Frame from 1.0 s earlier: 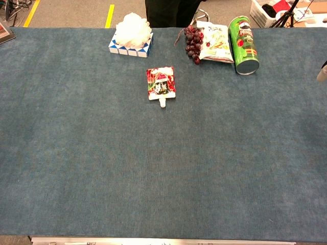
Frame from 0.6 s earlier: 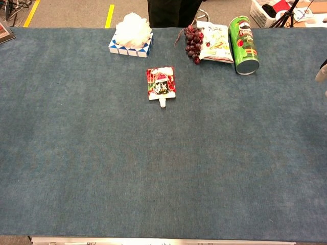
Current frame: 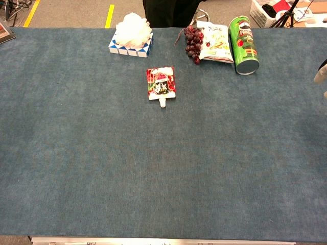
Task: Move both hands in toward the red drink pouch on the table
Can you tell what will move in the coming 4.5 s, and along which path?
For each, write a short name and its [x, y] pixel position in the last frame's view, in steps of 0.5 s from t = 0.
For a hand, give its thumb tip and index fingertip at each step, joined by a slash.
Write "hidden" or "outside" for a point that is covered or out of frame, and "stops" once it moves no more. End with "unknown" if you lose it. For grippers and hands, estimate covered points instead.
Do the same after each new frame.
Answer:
left robot hand: outside outside outside outside outside outside [1, 57]/[32, 33] [5, 64]/[60, 39] [7, 72]/[64, 49] [2, 73]/[63, 52]
right robot hand: [324, 94]/[315, 82] [323, 93]/[313, 80] [323, 91]/[314, 79] [326, 84]/[312, 58] [326, 81]/[310, 49] [322, 80]/[289, 55] [298, 79]/[245, 66] [277, 84]/[216, 78] [272, 92]/[208, 90] [275, 90]/[211, 89]

